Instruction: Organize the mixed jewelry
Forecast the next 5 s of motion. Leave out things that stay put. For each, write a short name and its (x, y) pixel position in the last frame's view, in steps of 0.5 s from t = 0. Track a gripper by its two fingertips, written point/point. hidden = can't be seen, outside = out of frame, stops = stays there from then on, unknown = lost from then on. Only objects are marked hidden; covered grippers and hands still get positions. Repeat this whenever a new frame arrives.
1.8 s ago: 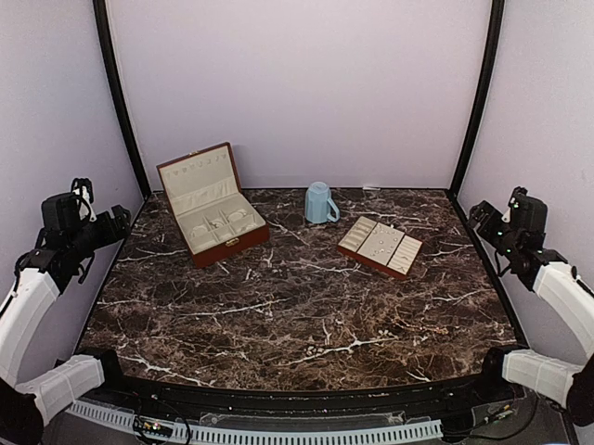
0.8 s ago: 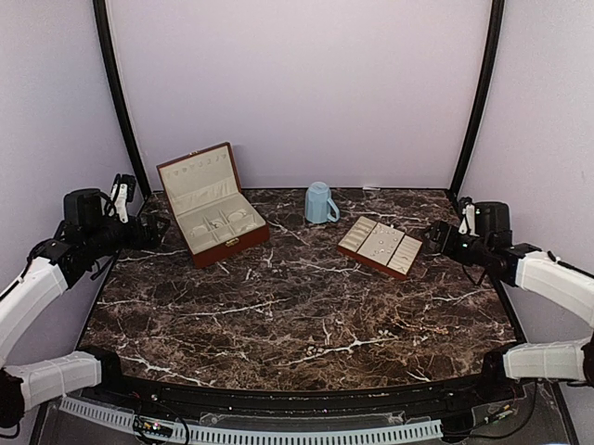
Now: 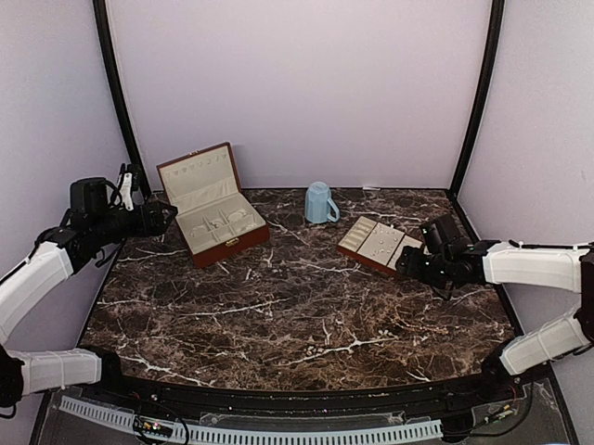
jewelry tray with cream lining: (380, 248) (380, 248) (380, 248) (380, 248) (379, 249) (377, 257) (358, 268) (347, 270) stops
robot's left gripper: (150, 212)/(177, 211) (145, 214)/(174, 213) (144, 215)/(173, 213) (145, 217)/(174, 215) (145, 217)/(174, 215) (146, 218)/(174, 216) (147, 219)/(175, 217) (148, 220)/(176, 218) (164, 223)/(192, 224) (165, 200)/(193, 201) (159, 203)/(188, 204)
robot's right gripper: (397, 263)/(425, 273) (409, 257)/(434, 266) (406, 257)/(427, 264) (409, 262)/(422, 265) (411, 262)/(416, 264) (415, 264)/(416, 264) (399, 272)/(399, 272) (384, 269)/(390, 269) (375, 239)/(391, 239) (283, 269)/(298, 263) (262, 287)/(276, 281)

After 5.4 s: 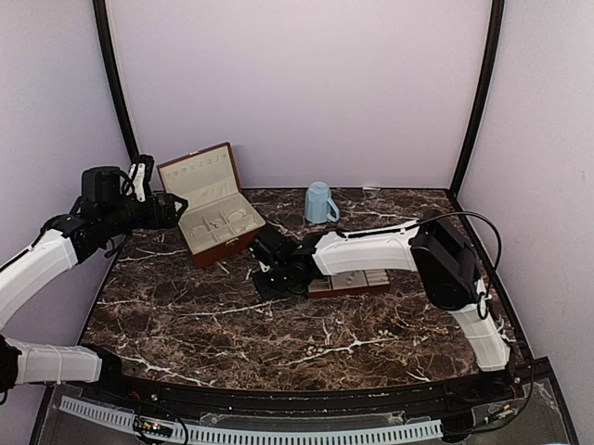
small gold ring: (279, 302) hidden hidden hidden hidden hidden hidden hidden hidden (270, 256) (266, 259)
robot's left gripper: (158, 203)/(188, 204) (158, 203)/(187, 204) (157, 203)/(187, 204) (157, 203)/(187, 204) (157, 203)/(187, 204) (157, 203)/(187, 204) (157, 203)/(187, 204) (186, 221)/(211, 221) (243, 252)/(253, 253) (258, 266)/(263, 266) (259, 265)/(262, 265)
robot's right gripper: (259, 290)/(273, 284) (265, 294)/(275, 289) (269, 295)/(278, 291) (271, 298)/(281, 294) (274, 298)/(282, 295) (278, 297)/(282, 295) (278, 296)/(279, 296) (284, 288)/(285, 288) (281, 257)/(282, 257) (273, 257)/(273, 257) (268, 259)/(269, 259)

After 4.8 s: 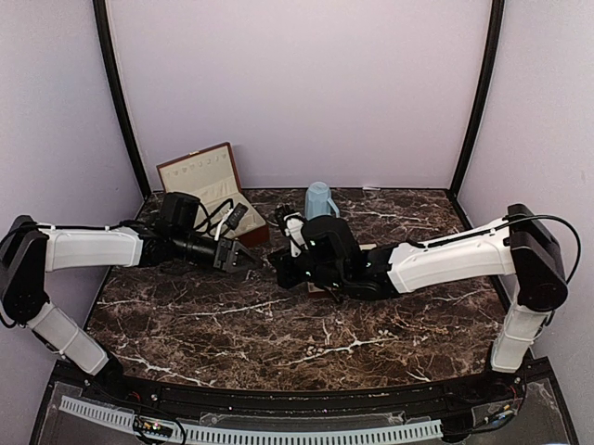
small gold ring: (266, 259) (265, 260) (265, 262) (266, 262) (265, 257) (265, 257) (266, 260) (275, 257) (285, 254) (316, 252) (374, 254)
robot's left gripper: (259, 265)/(262, 265) (260, 265)/(262, 265) (262, 266)/(262, 266) (262, 266)/(262, 266) (261, 259)/(261, 259) (260, 258)/(260, 258) (261, 263)/(261, 263) (262, 263)/(262, 264) (262, 262)/(262, 264) (253, 245)/(258, 258) (222, 223)/(244, 235)
robot's right gripper: (269, 258)/(270, 258) (267, 260)/(268, 260) (267, 261)/(268, 261) (266, 265)/(279, 258) (279, 249)/(294, 244) (274, 261)/(279, 257) (268, 253)/(271, 250) (267, 258)/(269, 256) (269, 255)/(270, 255) (318, 238)/(319, 238) (386, 250)/(387, 250)

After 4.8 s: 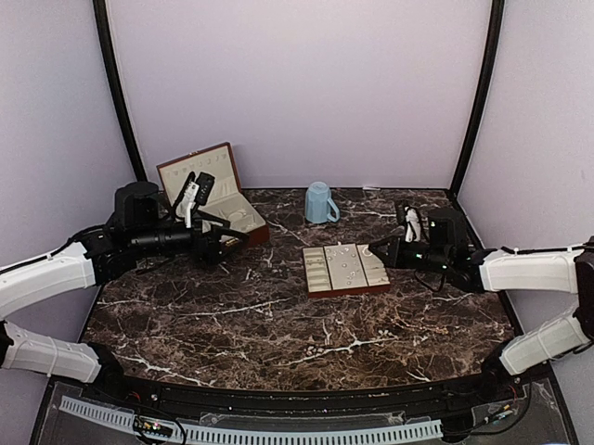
small gold ring: (367, 250) (386, 262) (384, 267) (379, 269) (376, 267) (379, 266) (384, 261) (383, 262) (378, 262) stops
robot's left gripper: (231, 225)/(248, 239) (217, 226)/(241, 237) (211, 229)/(237, 239) (204, 223)/(230, 233) (199, 220)/(225, 230) (216, 227)/(240, 238) (281, 228)/(297, 235) (298, 235)/(310, 244) (305, 241)/(314, 249) (311, 243)/(316, 248) (312, 247)/(316, 252)
robot's right gripper: (370, 247)/(371, 247) (391, 260)/(392, 260) (389, 265)/(390, 265) (389, 268)/(391, 268) (391, 265)/(392, 265) (394, 266)/(396, 267) (396, 254)/(397, 254) (388, 259)/(390, 259) (383, 256)/(384, 257) stops

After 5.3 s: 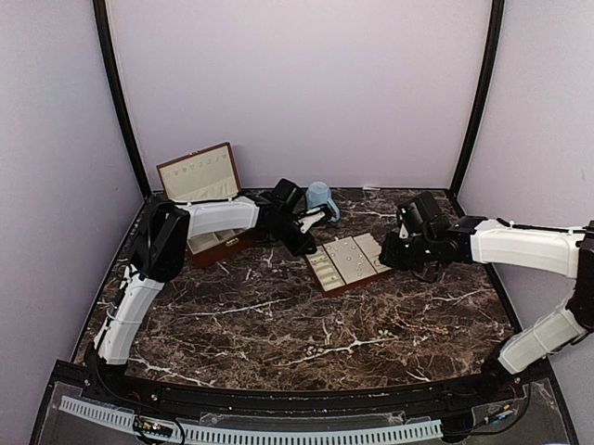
jewelry tray with cream lining: (349, 264) (343, 260) (334, 259) (329, 257) (325, 257) stops
robot's left gripper: (312, 249)/(315, 252) (310, 250)/(311, 252) (295, 263)/(297, 264) (292, 270)/(294, 270) (286, 273)/(299, 274) (261, 249)/(288, 252) (200, 197)/(230, 199) (188, 199)/(217, 203) stops
robot's right gripper: (382, 257)/(383, 257) (386, 258)/(387, 259) (388, 256)/(389, 256) (383, 258)/(384, 258) (378, 254)/(379, 254) (366, 235)/(368, 235) (351, 227)/(352, 227) (346, 229)/(347, 229) stops

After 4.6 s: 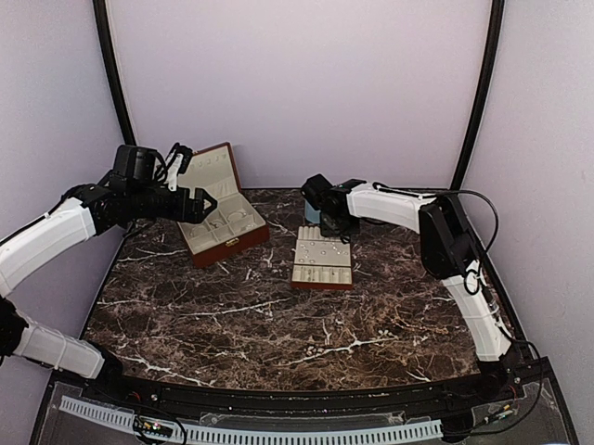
robot's right gripper: (344, 230)/(345, 230) (343, 230)/(344, 230) (341, 232)/(342, 232) (339, 232)/(343, 232) (339, 231)/(344, 231) (339, 228)/(342, 228) (340, 231)/(340, 231) (340, 232)/(341, 232) (340, 231)/(341, 231) (339, 205)/(348, 205) (320, 242)/(334, 242)

